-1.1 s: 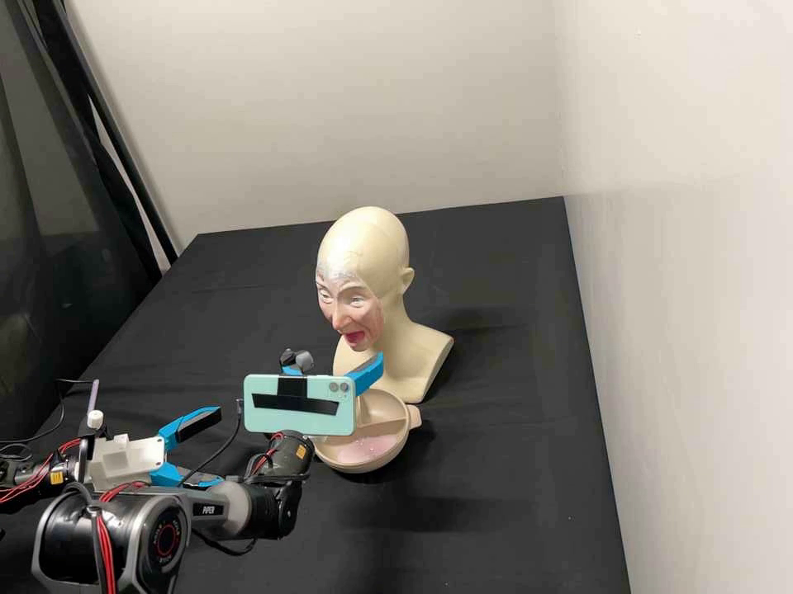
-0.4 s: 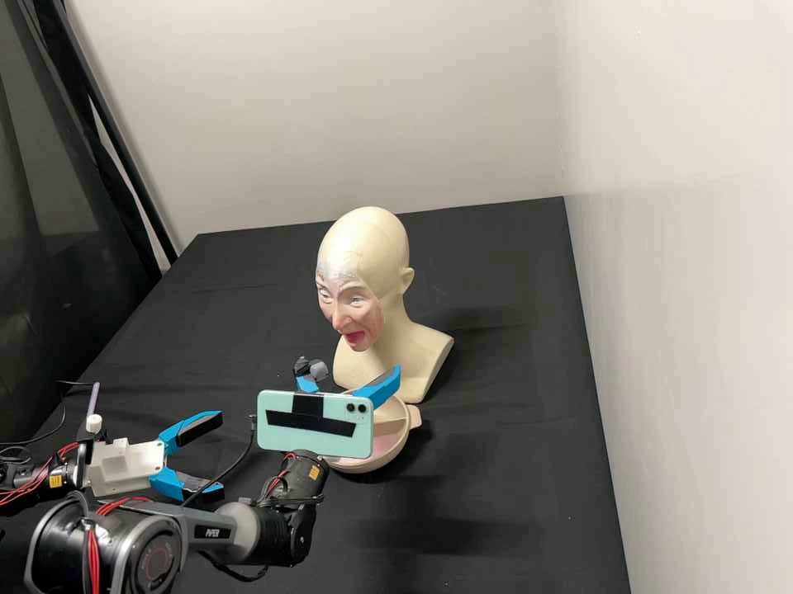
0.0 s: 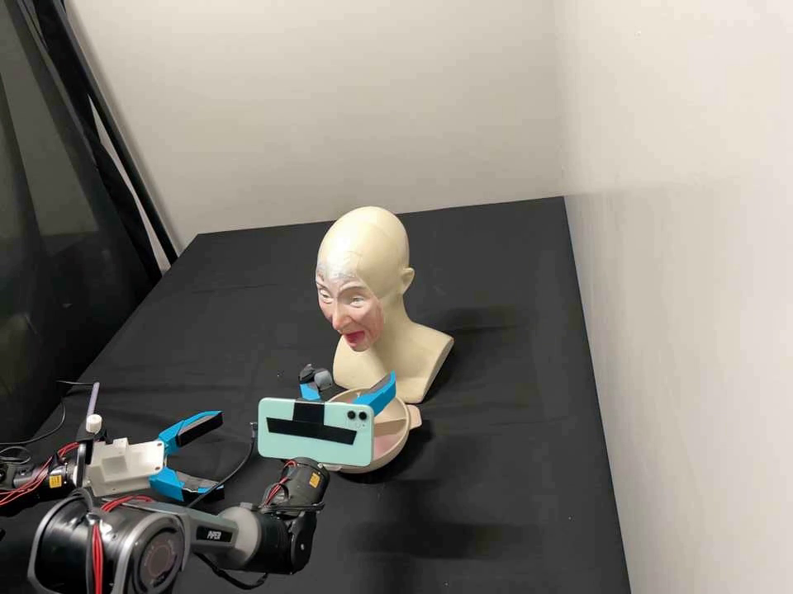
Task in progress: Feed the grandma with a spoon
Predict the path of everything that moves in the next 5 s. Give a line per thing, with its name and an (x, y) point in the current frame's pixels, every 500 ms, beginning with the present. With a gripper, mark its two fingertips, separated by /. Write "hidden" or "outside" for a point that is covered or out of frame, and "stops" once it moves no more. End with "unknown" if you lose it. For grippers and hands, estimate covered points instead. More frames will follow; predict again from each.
right gripper: (309, 374)/(394, 374) (329, 412)/(399, 411) (328, 419)/(389, 417) (334, 420)/(377, 416) (341, 419)/(366, 416) (348, 417)/(360, 416) (352, 408)/(362, 406) (355, 394)/(366, 393) (350, 374)/(361, 372) (338, 345)/(349, 344) (342, 343)/(353, 342)

